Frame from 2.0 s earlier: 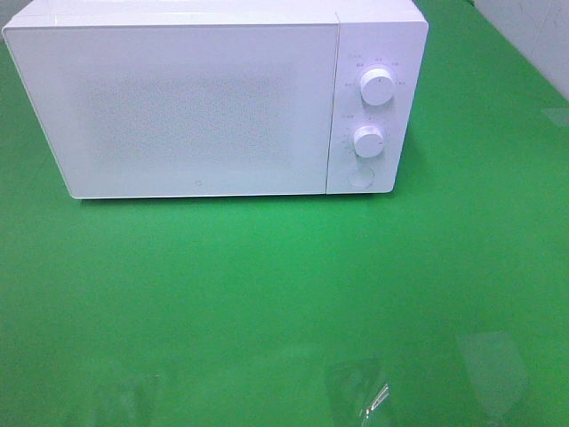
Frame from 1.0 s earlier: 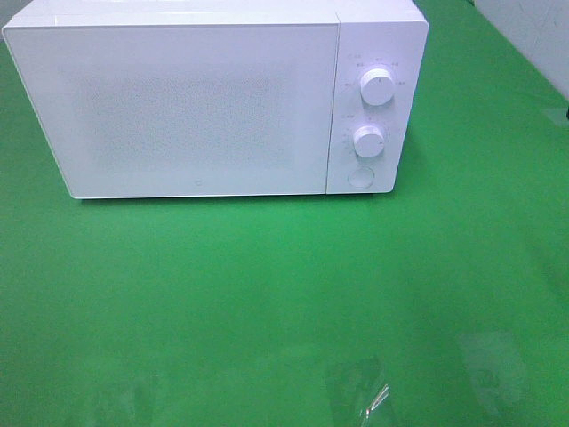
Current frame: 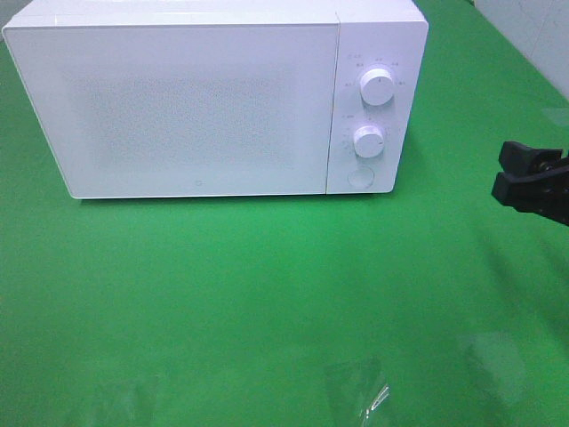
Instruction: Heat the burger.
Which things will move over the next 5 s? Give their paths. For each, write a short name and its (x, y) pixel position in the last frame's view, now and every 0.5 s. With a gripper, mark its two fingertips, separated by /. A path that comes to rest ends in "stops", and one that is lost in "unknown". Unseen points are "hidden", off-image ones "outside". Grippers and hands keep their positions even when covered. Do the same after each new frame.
right gripper: (505, 149)/(496, 190) (466, 150)/(453, 183) (426, 151)/(410, 175) (397, 156)/(382, 173) (406, 179)/(410, 195) (393, 201)/(397, 214) (373, 193)/(376, 205) (369, 183)/(372, 193) (362, 177)/(364, 186) (360, 175)/(362, 183) (360, 173)/(362, 181)

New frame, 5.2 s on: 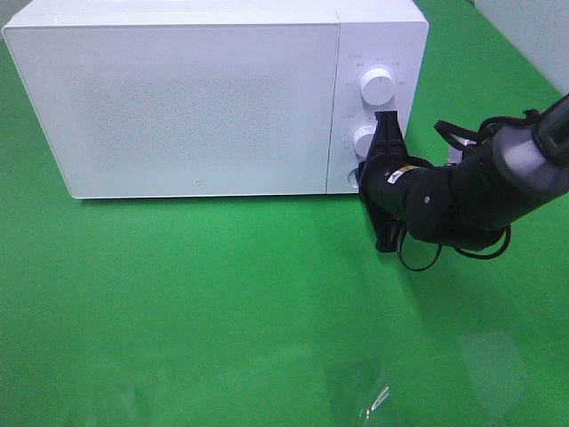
white microwave door: (182, 110) (182, 110) (182, 110) (182, 110) (180, 117) (154, 149) (108, 181) (100, 185) stops
right gripper: (360, 172)/(362, 180) (361, 173)/(363, 181) (362, 175)/(363, 183) (360, 174)/(361, 182) (357, 173)/(358, 181) (356, 173)/(357, 181) (356, 173)/(357, 181) (353, 174)/(354, 184) (355, 194)/(357, 201) (367, 215)/(363, 225) (384, 214)/(382, 227)

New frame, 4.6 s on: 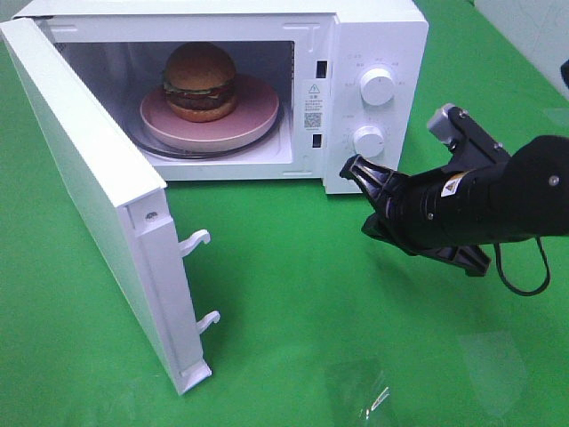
right gripper: (370, 220)/(365, 230) (388, 213)/(387, 227) (403, 157)/(401, 184) (391, 147)/(388, 176) (371, 156)/(380, 189) (309, 150)/(317, 189) (262, 139)/(270, 179) (241, 135)/(247, 175) (232, 132)/(237, 172) (234, 130)/(238, 167) (232, 131)/(235, 160)

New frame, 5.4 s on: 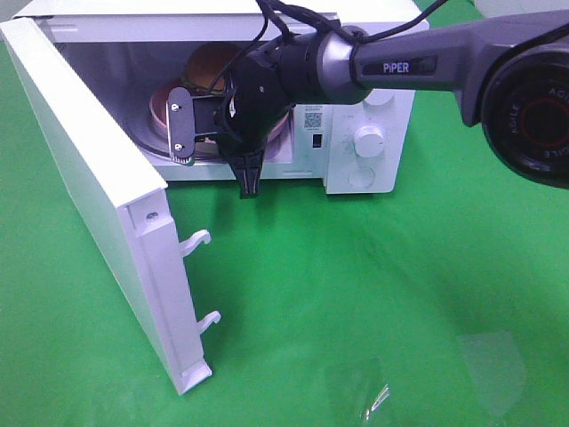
pink plate: (220, 114) (220, 122) (217, 139) (230, 148) (243, 157) (304, 191) (381, 226) (522, 221) (543, 221) (565, 222) hidden
burger: (219, 81) (220, 88) (211, 103) (219, 110) (228, 117) (288, 149) (364, 174) (517, 167) hidden hidden hidden
right gripper: (228, 136)/(229, 150) (229, 145)/(230, 157) (244, 152)/(246, 164) (271, 162)/(273, 173) (299, 172)/(300, 182) (374, 207)/(376, 219) (465, 251)/(466, 264) (567, 249)/(567, 262) (567, 252)/(567, 265) (567, 255)/(567, 268) (565, 268)/(566, 281)

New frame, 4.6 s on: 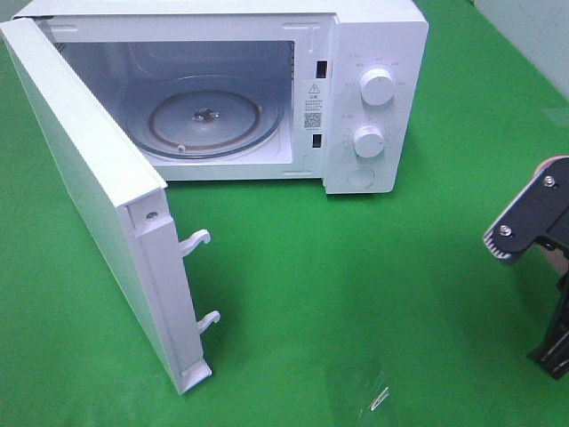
pink plate: (567, 222) hidden hidden hidden (567, 292) stops
right gripper: (567, 255)/(567, 269) (565, 271)/(566, 284) (559, 281)/(560, 295) (551, 269)/(548, 290) (542, 258)/(535, 285) (560, 240)/(550, 277) outside outside outside outside outside

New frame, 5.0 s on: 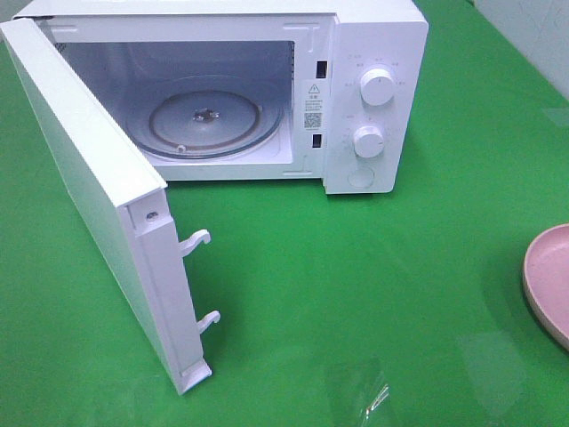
white microwave door: (99, 186) (99, 186) (99, 186) (99, 186) (99, 186) (99, 186) (99, 186) (99, 186) (99, 186) (99, 186) (171, 137)
left gripper: outside outside outside outside outside outside outside outside outside (60, 165)/(68, 221) (126, 133)/(136, 181)

